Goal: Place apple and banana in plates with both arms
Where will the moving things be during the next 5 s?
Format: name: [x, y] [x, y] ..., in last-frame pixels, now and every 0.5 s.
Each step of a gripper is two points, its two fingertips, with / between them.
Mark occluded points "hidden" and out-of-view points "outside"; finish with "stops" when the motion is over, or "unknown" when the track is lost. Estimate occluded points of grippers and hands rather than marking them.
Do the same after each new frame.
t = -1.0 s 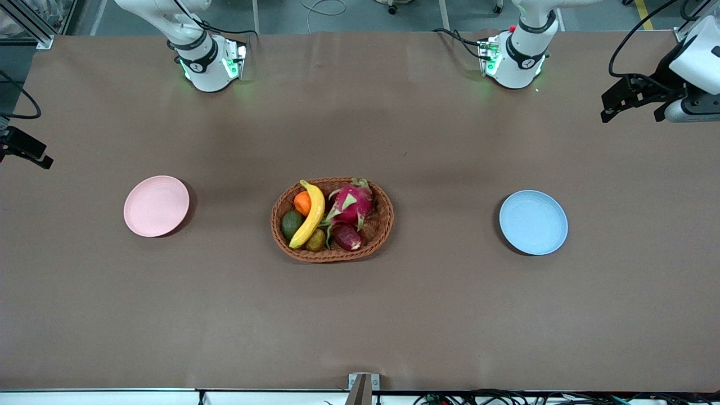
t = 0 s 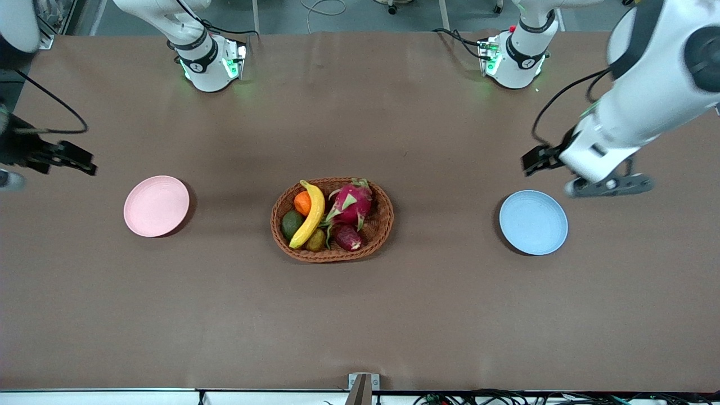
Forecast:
yellow banana: [312, 215] [312, 215] [312, 215] [312, 215] [312, 215] [312, 215] [312, 215] [312, 215] [309, 215] [286, 219] [234, 220]
dark red apple: [348, 237] [348, 237] [348, 237] [348, 237] [348, 237] [348, 237] [348, 237] [353, 242] [400, 249] [481, 239] [523, 224]
robot's left gripper: [528, 173]/[570, 170] [441, 215]/[475, 206] [382, 233]/[411, 221] [359, 241]/[384, 228] [346, 242]/[371, 229] [341, 246]/[364, 235] [339, 245]/[357, 237] [337, 251]/[356, 242] [390, 257]/[410, 245] [479, 251]/[500, 240] [522, 233]/[542, 225]
robot's right gripper: [50, 170]/[94, 172] [133, 199]/[172, 198] [223, 214]/[257, 216] [263, 222]/[294, 232] [289, 222]/[316, 236] [297, 220]/[319, 232] [303, 217]/[322, 227] [307, 214]/[322, 222] [309, 215]/[319, 221] [282, 222]/[293, 229] [233, 221]/[245, 227]

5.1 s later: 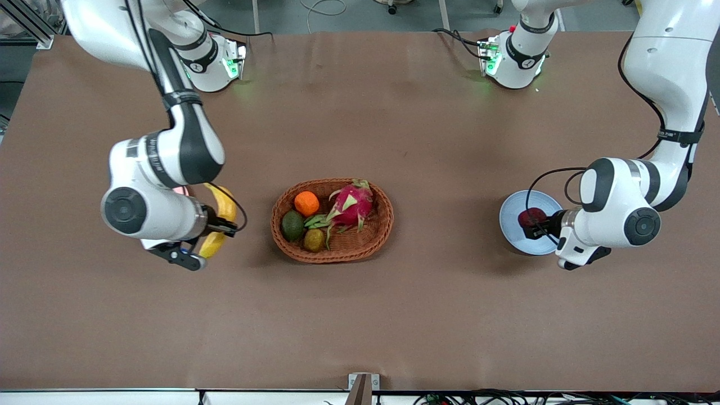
yellow banana: [222, 220] [177, 212] [148, 205] [150, 204] [156, 204] stops
dark red apple: [532, 220] [537, 221] [551, 223] [557, 224] stops
robot's left gripper: [526, 230]/[546, 221] [529, 226]/[551, 217] [558, 232]/[588, 220] [617, 204]/[659, 193] [631, 147]/[682, 142] [616, 134]/[665, 130] [603, 133]/[652, 131] stops
robot's right gripper: [221, 220]/[233, 225] [172, 210]/[184, 213] [146, 204]/[158, 206] [154, 201]/[165, 202] [148, 202]/[169, 204] [105, 204]/[137, 208] [40, 199]/[80, 203] [13, 195]/[57, 199] [11, 187]/[56, 191] [9, 175]/[55, 178] [15, 171]/[62, 173]

